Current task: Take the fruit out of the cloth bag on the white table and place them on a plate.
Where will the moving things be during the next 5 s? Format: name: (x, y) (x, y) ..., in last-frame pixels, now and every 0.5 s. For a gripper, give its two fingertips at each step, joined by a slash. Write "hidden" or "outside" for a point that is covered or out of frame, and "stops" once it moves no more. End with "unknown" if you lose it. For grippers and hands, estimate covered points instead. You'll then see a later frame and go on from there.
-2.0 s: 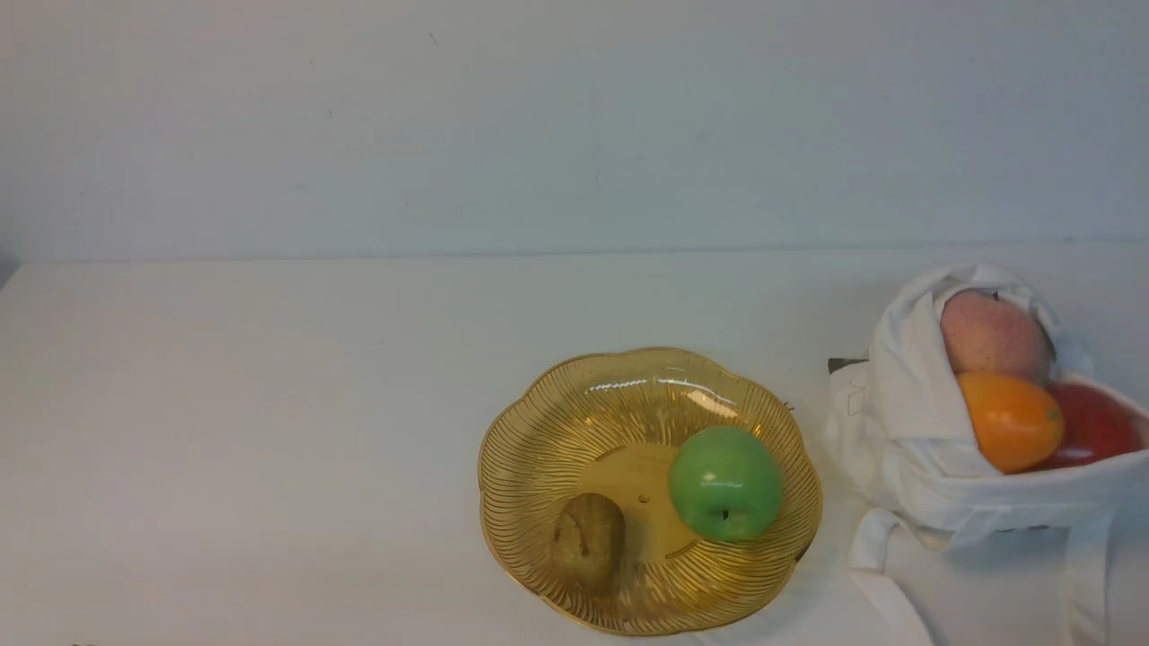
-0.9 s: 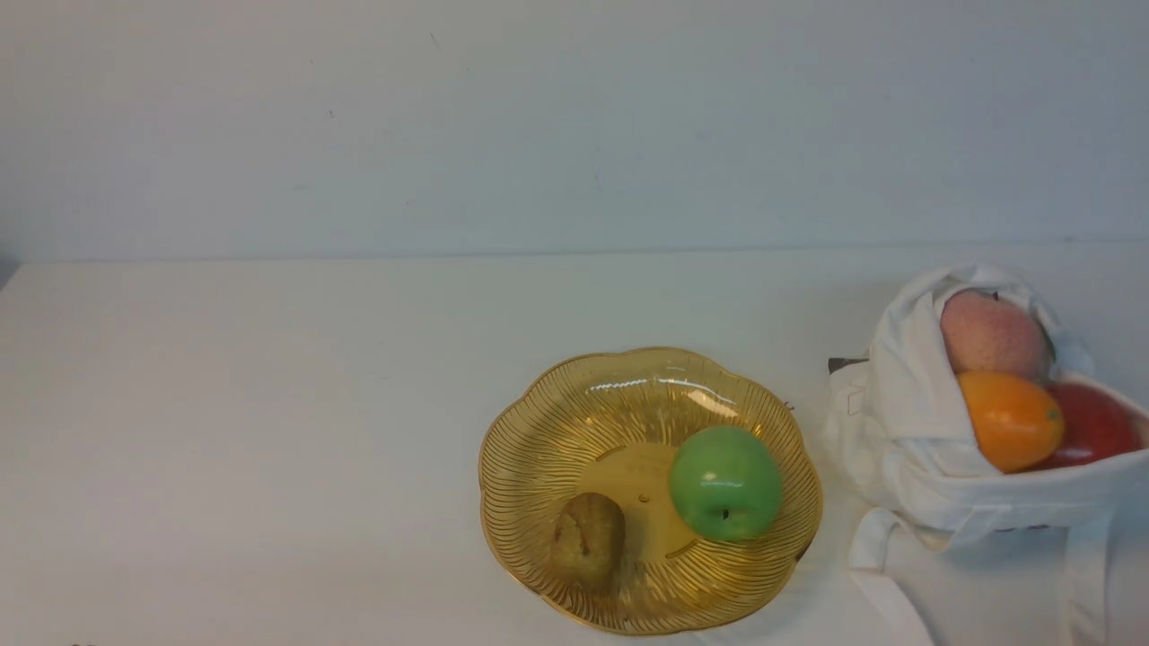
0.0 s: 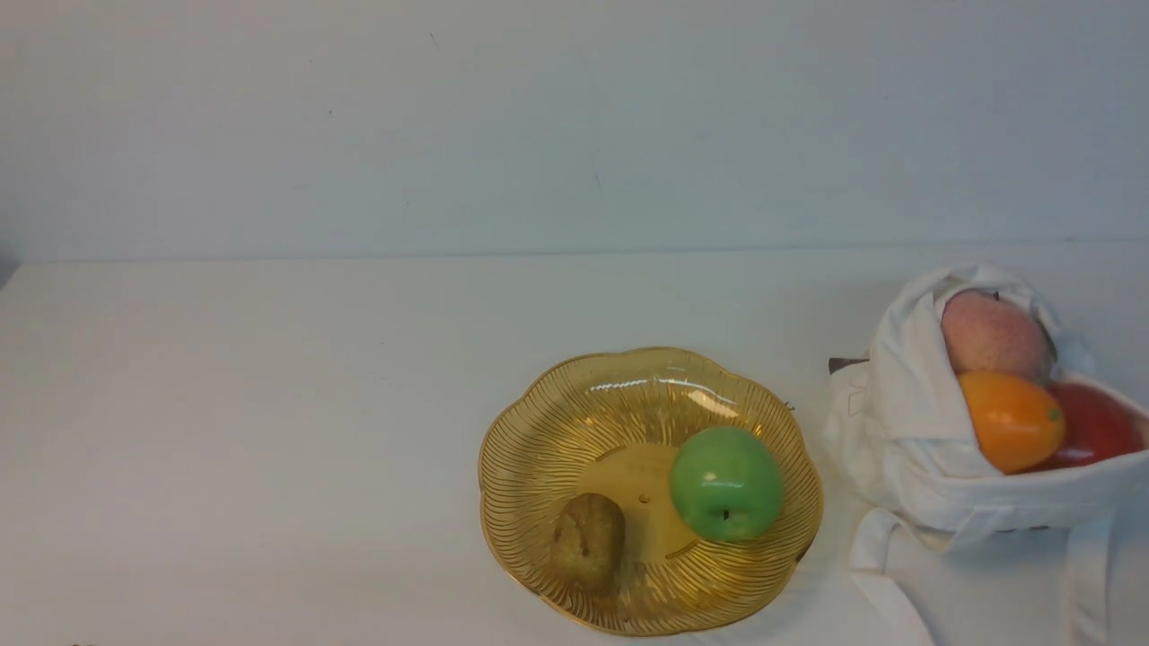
orange mango: (1004, 424) (1004, 424) (1004, 424) (1004, 424) (1004, 424) (1005, 427) (1014, 411) (1040, 332) (833, 336) (668, 371) (632, 384)
robot's right gripper: outside outside (1088, 391)/(1096, 390) (1016, 389)/(1106, 389) (985, 401)/(1073, 404) (983, 415)/(1050, 418) (999, 398)/(1068, 400) (1073, 328)/outside (885, 324)/(931, 319) (686, 354)/(738, 337) (634, 370)/(682, 357)

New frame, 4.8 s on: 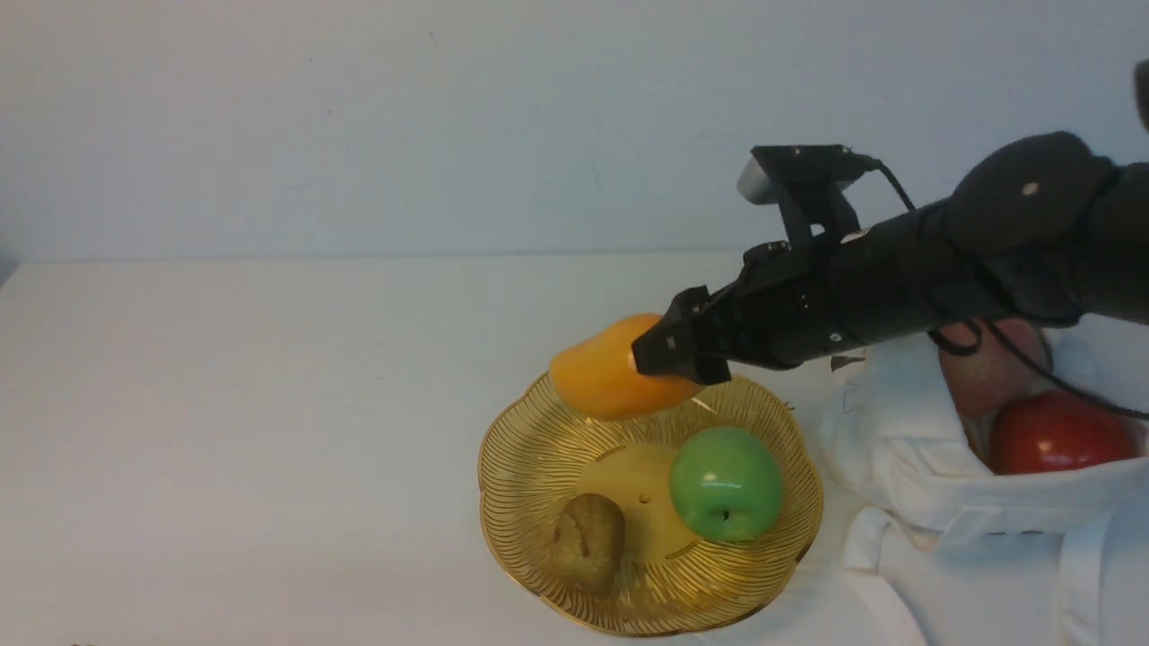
orange mango: (630, 368) (635, 408) (648, 415) stops
green apple: (725, 484) (739, 490) (724, 497) (738, 512) (737, 501) (740, 506) stops
robot's right gripper: (646, 354)/(695, 340) (631, 381)/(688, 363) (712, 298)/(737, 286) outside outside outside outside outside outside stops

